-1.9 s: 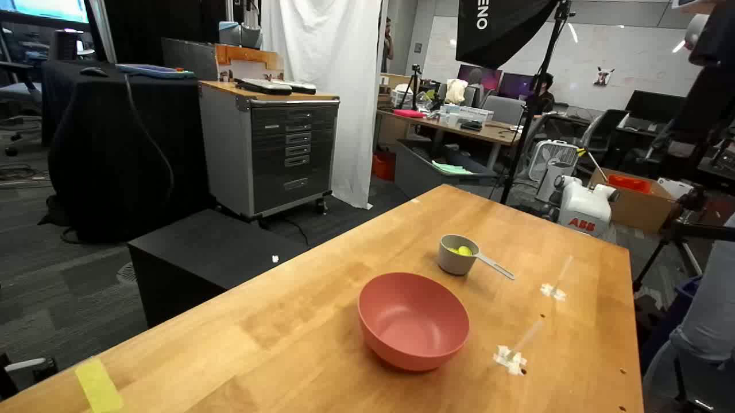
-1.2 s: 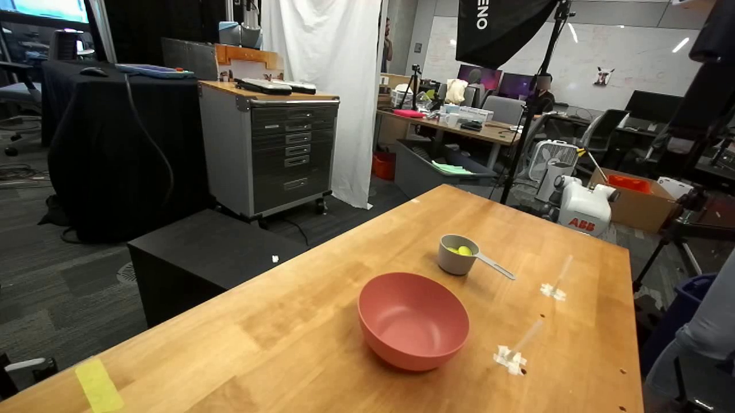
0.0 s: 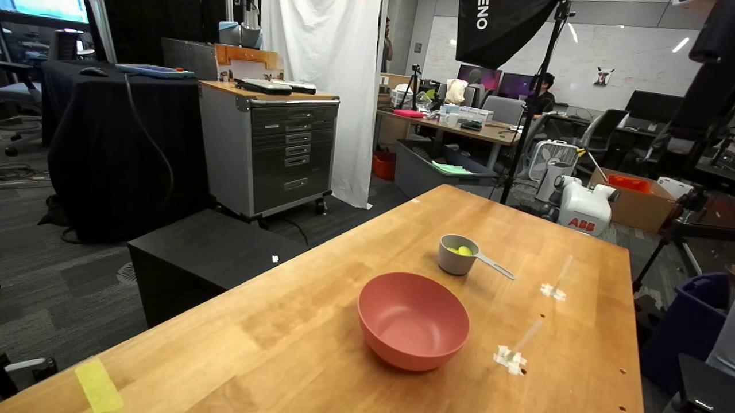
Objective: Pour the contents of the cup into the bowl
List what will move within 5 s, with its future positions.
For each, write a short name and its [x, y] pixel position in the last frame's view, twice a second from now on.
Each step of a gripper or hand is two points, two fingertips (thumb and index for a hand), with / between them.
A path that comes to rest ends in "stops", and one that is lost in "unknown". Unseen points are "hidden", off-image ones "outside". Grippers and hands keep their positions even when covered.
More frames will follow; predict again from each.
human hand: outside outside outside [705, 61]/[694, 70] [699, 78]/[686, 87] outside outside outside outside outside outside
gripper: [679, 167]/[665, 174] [652, 165]/[631, 170] [607, 147]/[574, 142] [576, 137]/[542, 131] [549, 152]/[516, 153] [534, 180]/[505, 185] [540, 210]/[513, 219] [543, 222]/[516, 233] [539, 240]/[515, 254] [535, 253]/[513, 269] [527, 254]/[505, 271]

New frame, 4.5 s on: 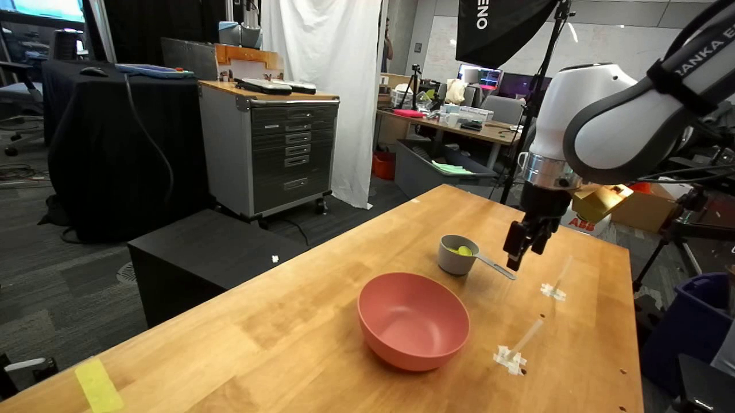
gripper: [536, 252]/[514, 268] [527, 254]/[506, 271] [525, 258]/[504, 275] [525, 263]/[505, 281] [522, 261]/[501, 278] [517, 262]/[497, 280] [508, 271]/[496, 281] [503, 272]/[496, 278] stops

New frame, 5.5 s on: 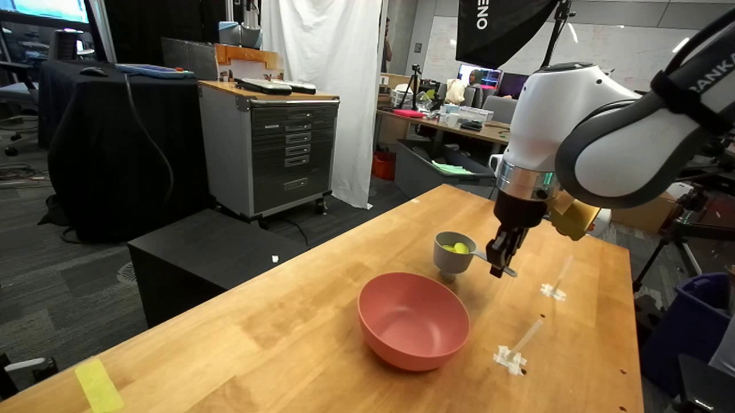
grey measuring cup: [461, 254] [472, 249] [483, 245] [479, 242] [475, 242] [472, 257] [468, 265] [463, 251] [461, 235] [462, 245] [458, 237]
yellow and white discs: [455, 251] [466, 247] [476, 243] [473, 241] [468, 240] [465, 256] [460, 265] [454, 252] [449, 238] [450, 248] [446, 241]
gripper: [501, 269]/[496, 274] [515, 265]/[511, 271] [532, 260]/[529, 268] [531, 259]/[527, 267] [526, 258]/[521, 266] [526, 274]/[522, 284] [521, 286]/[516, 297] [508, 269]/[501, 280] [509, 256]/[502, 267] [510, 267]/[504, 278] [503, 262]/[496, 273]

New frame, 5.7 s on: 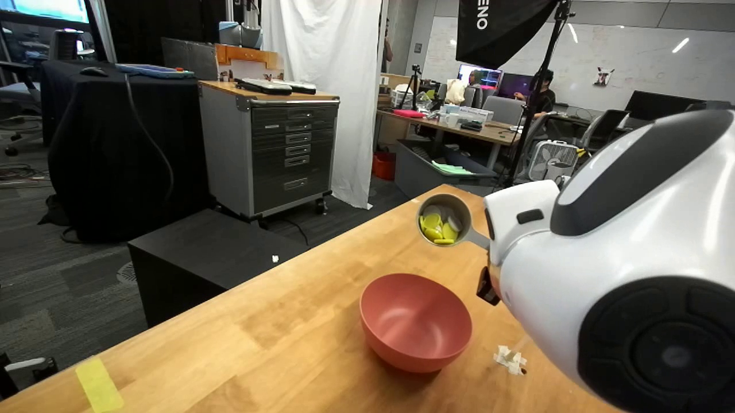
grey measuring cup: [451, 223] [449, 227] [445, 229] [441, 230] [441, 227] [442, 223] [443, 219] [445, 215] [447, 211] [449, 205] [450, 200]
yellow and white discs: [439, 228] [437, 233] [432, 235] [427, 237] [427, 235] [429, 231] [431, 227] [430, 229] [429, 239] [423, 305] [415, 329]
gripper: [498, 243]/[491, 254] [495, 242]/[488, 253] [490, 252]/[483, 263] [484, 246]/[478, 257] [486, 243]/[479, 254] [487, 240]/[480, 250] [488, 233]/[481, 243] [491, 229]/[483, 238] [493, 226]/[485, 236] [496, 219]/[487, 228] [496, 214]/[487, 223]

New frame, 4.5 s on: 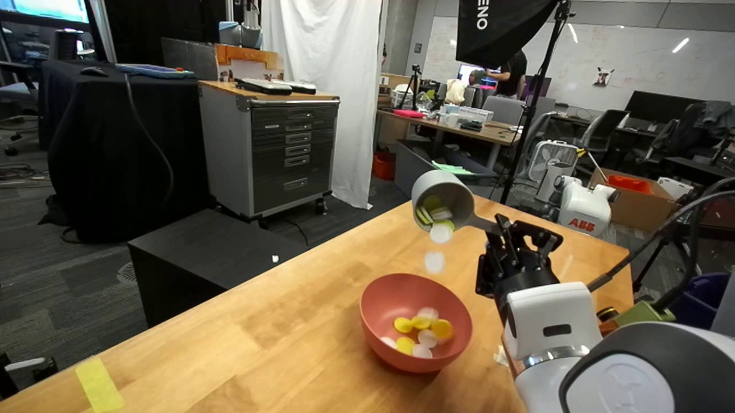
grey measuring cup: [449, 204] [450, 199] [450, 196] [452, 195] [453, 197] [450, 210] [458, 209] [470, 206] [481, 206] [480, 226] [467, 234]
yellow and white discs: [423, 310] [414, 329] [407, 333] stops
gripper: [496, 219]/[488, 228] [497, 214]/[487, 222] [497, 210]/[488, 219] [500, 209]/[490, 218] [501, 208]/[492, 217] [497, 217]/[488, 225] [488, 241]/[480, 250] [497, 243]/[489, 252] [523, 229]/[516, 237] [524, 255]/[518, 261] [509, 254]/[503, 258]

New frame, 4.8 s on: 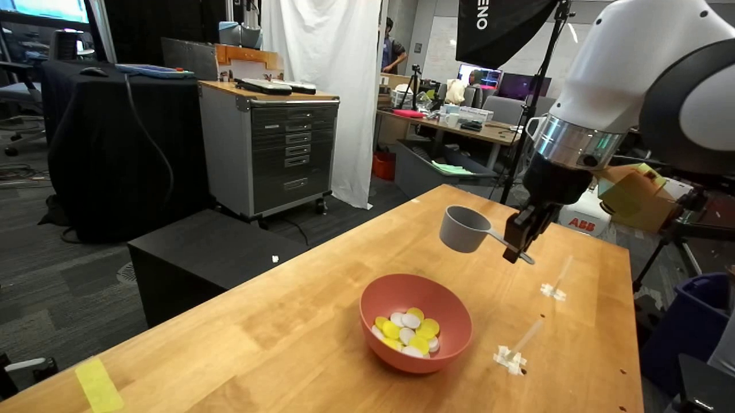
grey measuring cup: [471, 232] [462, 238] [464, 252] [462, 260] [464, 264] [465, 268] stops
gripper: [515, 254]/[509, 259] [507, 261]/[502, 265] [510, 275]/[505, 280] [507, 283]/[502, 288] [507, 287]/[502, 292] [510, 290]/[505, 295] [511, 285]/[501, 294] [516, 272]/[495, 291] [513, 251]/[492, 269] [531, 247]/[511, 266] [543, 253]/[524, 273]

